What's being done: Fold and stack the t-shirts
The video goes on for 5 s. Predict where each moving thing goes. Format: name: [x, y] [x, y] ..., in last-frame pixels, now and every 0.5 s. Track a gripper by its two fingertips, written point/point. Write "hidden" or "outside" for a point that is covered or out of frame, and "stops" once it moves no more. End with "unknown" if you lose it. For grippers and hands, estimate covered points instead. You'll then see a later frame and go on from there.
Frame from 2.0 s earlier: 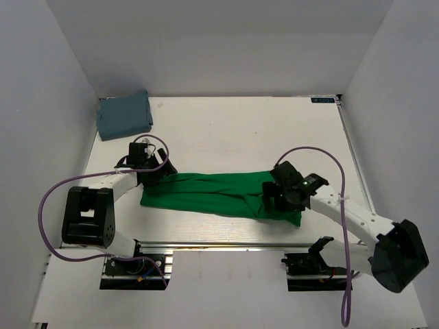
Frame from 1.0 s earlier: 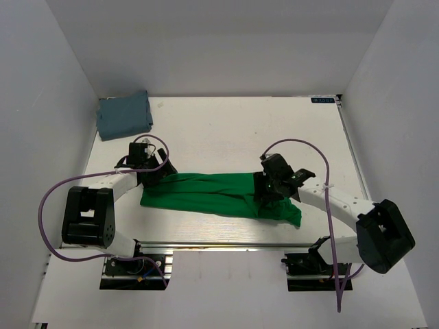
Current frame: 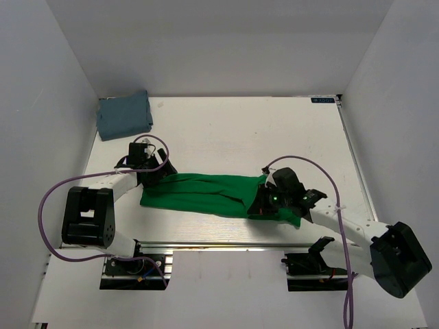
green t-shirt: [223, 197] [223, 196] [223, 196] [224, 197] [224, 196] [222, 197] [223, 197] [224, 176] [227, 174] [231, 173] [229, 176]
robot's left gripper: [158, 182]/[175, 172] [158, 182]/[175, 172] [158, 181]/[175, 172] [158, 182]/[175, 172] [156, 183]/[173, 174] [151, 181]/[169, 171] [154, 195]/[171, 186] [175, 202]/[190, 196] [208, 207]/[224, 206] [226, 218]/[243, 225] [208, 215]/[228, 225]
robot's right gripper: [247, 212]/[248, 212] [250, 208]/[261, 207] [250, 199]/[265, 197] [259, 216]/[277, 217] [264, 203]/[285, 204] [252, 190]/[272, 191] [256, 195]/[276, 201] [237, 141]/[253, 146] [225, 128]/[239, 132] [227, 123]/[240, 128] [235, 126]/[250, 129]

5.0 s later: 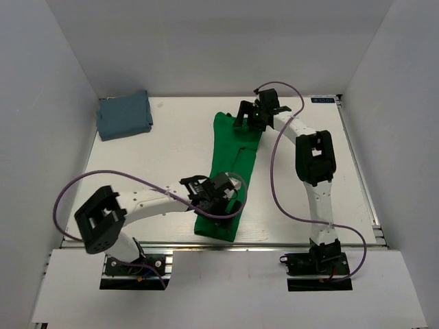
green t-shirt: [229, 176] [229, 176] [231, 167] [239, 154] [241, 152] [241, 151] [240, 153] [240, 156] [239, 160] [242, 146] [241, 139]
robot's left gripper: [210, 218]/[229, 228] [182, 180]/[206, 180] [171, 177]/[193, 174] [196, 182]/[216, 185] [204, 195]/[219, 199] [207, 197]/[218, 200] [211, 199]/[216, 200] [210, 206]/[210, 206] [209, 211]/[209, 211] [223, 167]/[223, 167] [221, 142]/[221, 142]
robot's right gripper: [234, 125]/[249, 129] [229, 134]/[247, 135] [232, 134]/[250, 136] [238, 124]/[255, 124] [249, 157]/[267, 159] [247, 197]/[263, 200] [236, 204]/[248, 208] [247, 215]/[247, 215] [249, 218]/[249, 218] [250, 184]/[250, 184] [258, 152]/[258, 152]

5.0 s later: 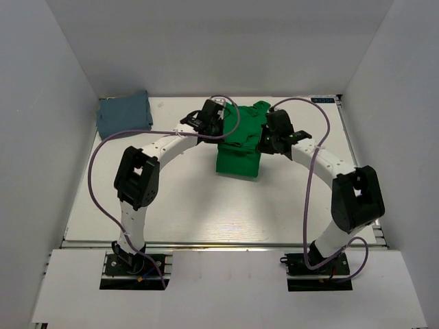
green t-shirt: [241, 139] [242, 138] [242, 137] [241, 137] [241, 137] [241, 137] [241, 137] [238, 142] [233, 159] [230, 163] [229, 162]
robot's left gripper: [221, 140]/[221, 140] [224, 136]/[224, 136] [215, 124]/[233, 124] [199, 126]/[218, 127] [201, 162]/[219, 164] [212, 166]/[224, 168] [220, 169]/[220, 169] [218, 175]/[218, 175] [217, 182]/[217, 182] [216, 162]/[216, 162] [210, 143]/[210, 143]
robot's right gripper: [257, 148]/[257, 148] [259, 145]/[259, 145] [254, 137]/[259, 139] [256, 124]/[270, 131] [249, 163]/[264, 170] [246, 168]/[259, 174] [252, 173]/[252, 173] [252, 177]/[252, 177] [256, 187]/[256, 187] [256, 165]/[256, 165] [247, 147]/[247, 147]

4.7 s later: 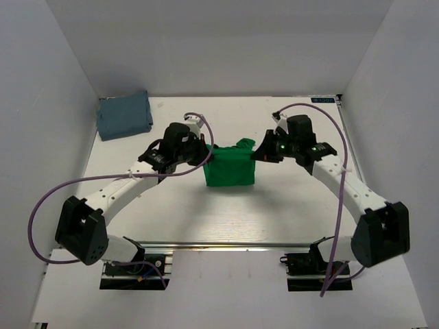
green t-shirt: [230, 164] [228, 161] [228, 159] [228, 158] [228, 158] [228, 158] [210, 140] [182, 116] [158, 108] [140, 108] [130, 108]
robot's left gripper: [213, 157]/[213, 157] [209, 141]/[209, 141] [202, 138]/[219, 136] [201, 148]/[219, 147] [205, 155]/[219, 156] [217, 154]/[217, 154] [200, 135]/[200, 135] [173, 105]/[174, 105] [148, 92]/[149, 93] [128, 98]/[129, 98] [118, 102]/[118, 102]
robot's right gripper: [251, 157]/[251, 157] [247, 145]/[247, 145] [245, 137]/[252, 140] [248, 132]/[264, 139] [252, 143]/[268, 150] [256, 149]/[273, 155] [262, 149]/[280, 154] [261, 150]/[279, 156] stops

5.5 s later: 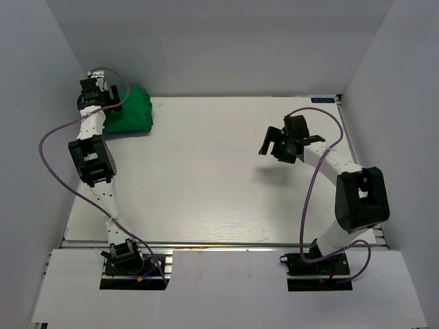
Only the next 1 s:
robot's left gripper: [99, 109]/[118, 106] [96, 111]/[115, 106] [141, 113]/[162, 109]
robot's right gripper: [260, 153]/[278, 158] [261, 149]/[279, 154] [269, 166]/[288, 172]

